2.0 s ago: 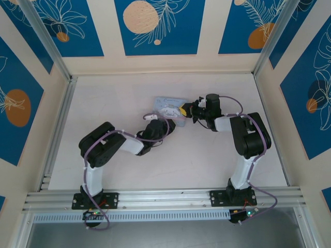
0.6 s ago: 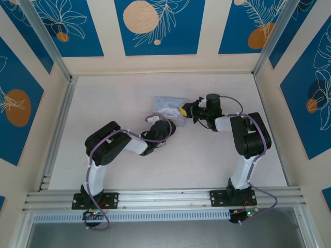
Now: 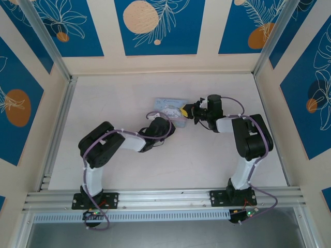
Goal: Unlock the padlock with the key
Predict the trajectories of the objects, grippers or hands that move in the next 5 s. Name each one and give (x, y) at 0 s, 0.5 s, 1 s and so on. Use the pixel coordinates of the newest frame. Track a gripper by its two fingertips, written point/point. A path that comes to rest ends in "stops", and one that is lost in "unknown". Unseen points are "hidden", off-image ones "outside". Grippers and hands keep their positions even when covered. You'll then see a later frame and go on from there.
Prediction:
light blue cartoon tin box: (171, 113) (170, 111) (168, 113) (166, 114) (165, 113) (164, 111) (163, 111) (163, 111) (163, 110) (162, 109) (160, 108)
small blue padlock: hidden hidden (166, 122) (167, 120) (167, 119) (166, 118) (165, 117) (165, 117) (165, 117) (164, 116) (163, 115)
robot's left gripper: (172, 126)/(173, 126) (168, 123)/(169, 123) (166, 121)/(166, 121) (166, 120)/(166, 119) (167, 117)/(167, 116) (165, 116)/(165, 115) (165, 115)/(165, 114) (165, 115)/(166, 115) (165, 115)/(166, 115) (165, 115)/(165, 114) (163, 114)/(163, 114)
robot's right gripper: (181, 109)/(181, 109) (179, 121)/(179, 121) (175, 130)/(175, 130) (174, 126)/(174, 126) (175, 123)/(175, 123) (172, 120)/(172, 120) (172, 119)/(172, 119) (172, 118)/(172, 119) (170, 117)/(170, 118) (170, 117)/(170, 117) (167, 115)/(167, 115)

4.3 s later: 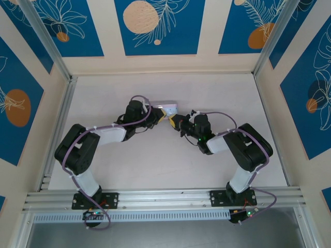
small blue padlock: (165, 116) (163, 115) (162, 115) (160, 114) (160, 114) (160, 114) (160, 114) (160, 113) stops
small metal keys: (169, 118) (168, 117) (166, 116) (165, 115) (165, 115) (165, 115) (165, 115) (165, 115) stops
robot's left gripper: (165, 115)/(165, 114) (163, 114)/(164, 114) (162, 114)/(163, 113) (162, 112)/(162, 112) (161, 112)/(161, 111) (161, 112)/(161, 111) (162, 112)/(162, 111) (161, 110)/(161, 110) stops
robot's right gripper: (170, 117)/(170, 117) (168, 115)/(168, 116) (167, 115)/(167, 115) (166, 113)/(166, 113) (165, 113)/(165, 113) (165, 112)/(165, 113) (166, 113)/(166, 113) (165, 111)/(165, 111) stops

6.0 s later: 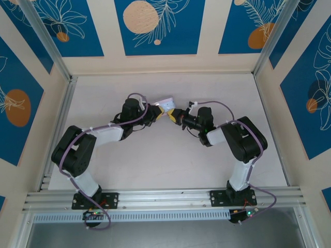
light blue cartoon tin box: (161, 107) (160, 107) (159, 106) (157, 106) (162, 110) (167, 114) (169, 115) (171, 116) stops
small blue padlock: (163, 113) (162, 113) (161, 112) (159, 114) (164, 119) (167, 126) (167, 127) hidden hidden hidden hidden
small metal keys: (168, 115) (166, 114) (165, 115) (162, 117) (167, 123) (169, 130) hidden hidden hidden hidden hidden
robot's left gripper: (164, 112)/(164, 112) (163, 112)/(164, 111) (162, 111)/(163, 111) (160, 114)/(161, 113) (165, 119)/(165, 119) (166, 127)/(166, 127) (168, 127)/(168, 127) (170, 126)/(170, 126) stops
robot's right gripper: (168, 112)/(168, 112) (165, 112)/(165, 112) (164, 111)/(164, 112) (162, 113)/(162, 114) (167, 118)/(168, 126) (172, 115)/(177, 121) (170, 130)/(177, 129) (168, 133)/(175, 130) (170, 130)/(176, 127) (172, 129)/(174, 128) (173, 125)/(181, 124)

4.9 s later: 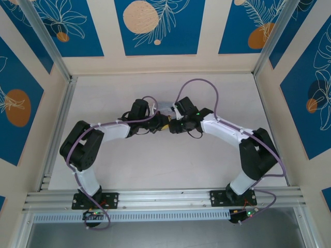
light blue cartoon tin box: (171, 115) (172, 117) (171, 117) (169, 117) (167, 114) (165, 110) (162, 107) stops
small blue padlock: hidden (169, 130) (167, 132) (166, 133) (166, 131) (167, 127) (167, 124) stops
small metal keys: hidden (170, 135) (169, 137) (169, 140) (168, 138) (167, 133) (167, 130) (167, 129) (167, 129) hidden (167, 129)
robot's left gripper: (171, 124)/(171, 123) (169, 129)/(169, 129) (163, 136)/(168, 133) (151, 136)/(160, 130) (145, 129)/(157, 122) (142, 114)/(155, 107) (140, 112)/(153, 104) (141, 109)/(153, 101) stops
robot's right gripper: (172, 128)/(178, 126) (175, 121)/(182, 124) (165, 130)/(173, 134) (166, 129)/(174, 136) (171, 108)/(178, 115) (170, 119)/(177, 123) (164, 123)/(171, 126) (162, 123)/(171, 124) (160, 113)/(170, 112) (165, 124)/(174, 123) (164, 126)/(172, 125)

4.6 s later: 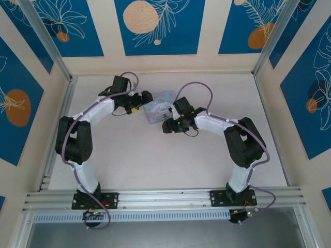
light blue cartoon tin box: (161, 107) (161, 107) (161, 107) (161, 107) (162, 108) (163, 108) (163, 107) (165, 103) (168, 109) (168, 114) (168, 118)
small blue padlock: (166, 123) (166, 123) (166, 123) (166, 124) (166, 124) (167, 123) (168, 120) (175, 111) (174, 122) (174, 128) (175, 130)
small metal keys: hidden (167, 129) (167, 129) (166, 130) (166, 131) (165, 130) (165, 126) (173, 115) (172, 127) (172, 133) (173, 135)
robot's left gripper: (139, 108)/(152, 101) (139, 109)/(152, 101) (139, 109)/(152, 101) (138, 112)/(151, 104) (134, 115)/(148, 109) (137, 118)/(152, 114) (138, 118)/(153, 114) (140, 121)/(154, 117) (137, 127)/(152, 123) (138, 119)/(153, 114) (145, 119)/(161, 117)
robot's right gripper: (165, 129)/(174, 128) (164, 127)/(172, 126) (163, 124)/(169, 123) (166, 124)/(167, 124) (166, 125)/(167, 125) (166, 123)/(167, 124) (167, 120)/(168, 120) (174, 111)/(175, 112) (174, 121)/(175, 122) (173, 133)/(174, 133) (174, 133)/(176, 134)

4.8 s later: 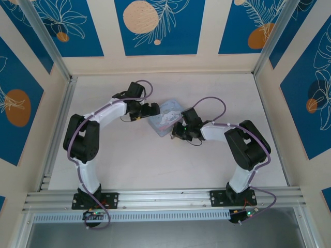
light blue cartoon tin box: (168, 118) (168, 117) (169, 116) (171, 116) (174, 115) (175, 116) (175, 117) (175, 118) (175, 119) stops
small blue padlock: (174, 131) (177, 129) (180, 127) (183, 125) (185, 126) (186, 128) (185, 130) (184, 133) stops
small metal keys: (172, 136) (175, 134) (178, 131) (180, 129) (182, 130) (183, 131) (181, 134) (180, 137) (179, 138) stops
robot's left gripper: (142, 118)/(158, 114) (145, 121)/(161, 120) (147, 119)/(163, 120) (150, 118)/(165, 119) (151, 118)/(166, 119) (153, 118)/(167, 118) (152, 118)/(167, 119) (147, 119)/(163, 120) (147, 120)/(163, 121) stops
robot's right gripper: (174, 133)/(176, 134) (174, 133)/(176, 133) (177, 127)/(178, 128) (182, 123)/(183, 124) (185, 126)/(186, 127) (189, 122)/(190, 123) (186, 124)/(187, 125) (180, 132)/(181, 132) (182, 134)/(183, 134) (183, 135)/(186, 137) (183, 134)/(186, 136)

